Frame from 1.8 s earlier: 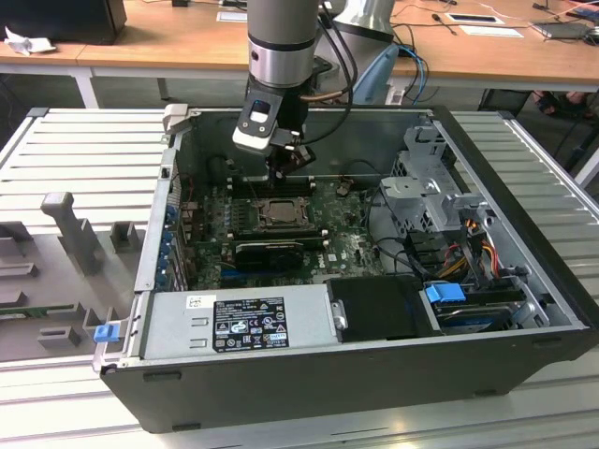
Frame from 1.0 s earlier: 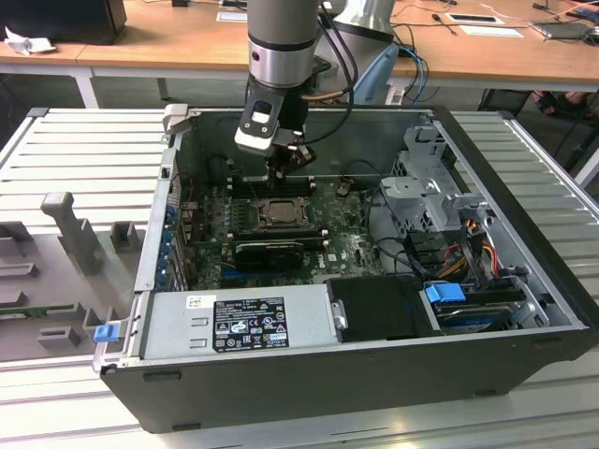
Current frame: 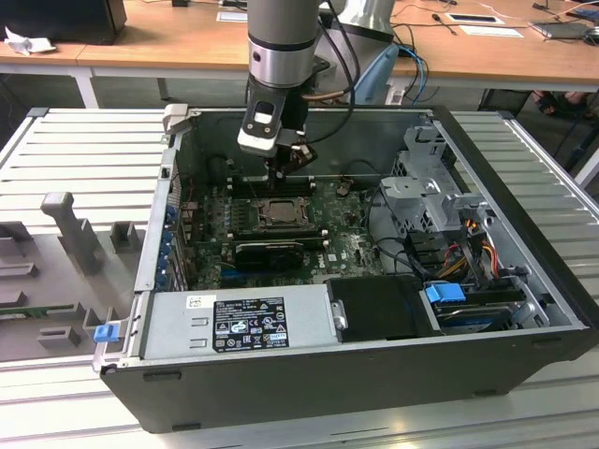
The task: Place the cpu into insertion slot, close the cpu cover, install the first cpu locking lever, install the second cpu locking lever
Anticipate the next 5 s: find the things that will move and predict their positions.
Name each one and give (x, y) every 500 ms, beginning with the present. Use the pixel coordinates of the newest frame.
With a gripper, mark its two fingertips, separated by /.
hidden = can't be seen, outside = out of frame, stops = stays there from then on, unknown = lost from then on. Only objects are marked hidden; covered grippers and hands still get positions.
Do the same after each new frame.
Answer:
gripper: (277, 187)/(277, 186) (277, 187)/(276, 187) (276, 187)/(276, 187) (276, 187)/(275, 187) (275, 187)/(275, 187) (274, 188)/(274, 188) (273, 189)/(273, 189) (272, 189)/(272, 189) (271, 190)/(270, 189) (270, 190)/(270, 190) (266, 190)/(265, 190)

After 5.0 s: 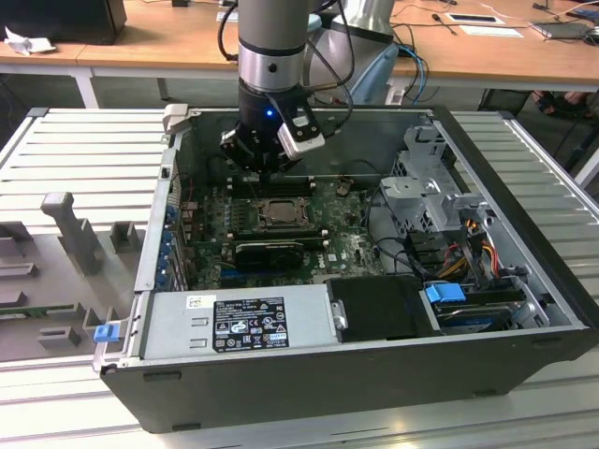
gripper: (266, 190)/(265, 190) (253, 191)/(253, 191) (249, 190)/(248, 190) (247, 187)/(247, 187) (239, 187)/(239, 187) (237, 187)/(236, 187) (229, 186)/(228, 186) (229, 182)/(229, 182) (235, 179)/(234, 179) (240, 177)/(240, 177) (246, 178)/(246, 178)

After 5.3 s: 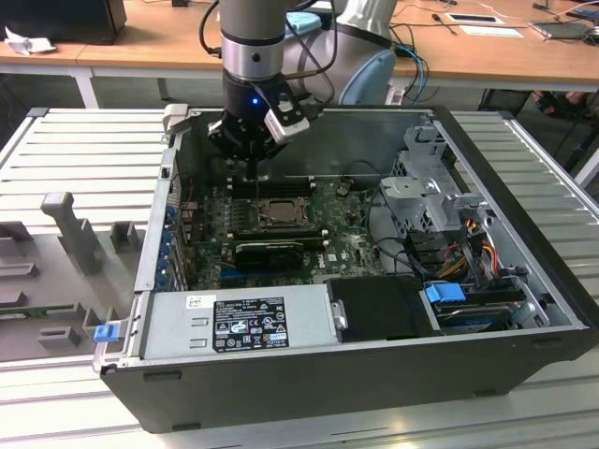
metal CPU locking lever: (257, 183) (270, 187) (277, 190) (277, 190) (277, 190) (277, 190) (277, 191) (277, 192) stops
gripper: (251, 178)/(250, 178) (261, 179)/(260, 179) (267, 179)/(266, 179) (268, 177)/(268, 177) (274, 182)/(274, 182) (279, 186)/(278, 186) (279, 187)/(279, 187) (279, 186)/(279, 186) (282, 187)/(281, 187) (285, 188)/(285, 188) (287, 190)/(287, 190)

